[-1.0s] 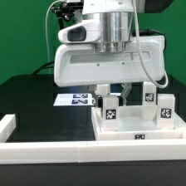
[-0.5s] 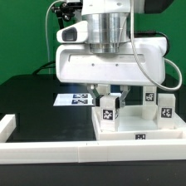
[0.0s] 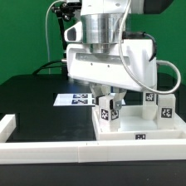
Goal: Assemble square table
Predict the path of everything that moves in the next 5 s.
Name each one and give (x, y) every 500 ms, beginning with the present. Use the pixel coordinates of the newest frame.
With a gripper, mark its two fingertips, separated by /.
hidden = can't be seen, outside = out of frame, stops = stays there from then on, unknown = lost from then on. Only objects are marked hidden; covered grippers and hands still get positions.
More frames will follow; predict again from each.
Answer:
gripper: (102, 106)/(113, 109) (104, 106)/(110, 109) (101, 104)/(117, 112) (100, 107)/(128, 111) (98, 108)/(131, 110) (98, 109)/(132, 107) (92, 111)/(123, 107) (101, 110)/(115, 108) (99, 110)/(114, 109) (103, 109)/(118, 111) (103, 109)/(115, 111)

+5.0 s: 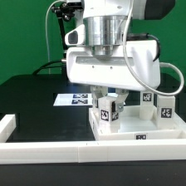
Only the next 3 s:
gripper: (103, 109)/(115, 111) (106, 109)/(112, 111) (111, 109)/(111, 112) (109, 107)/(109, 114) (107, 108)/(120, 114) (102, 109)/(125, 113) (98, 110)/(127, 112)

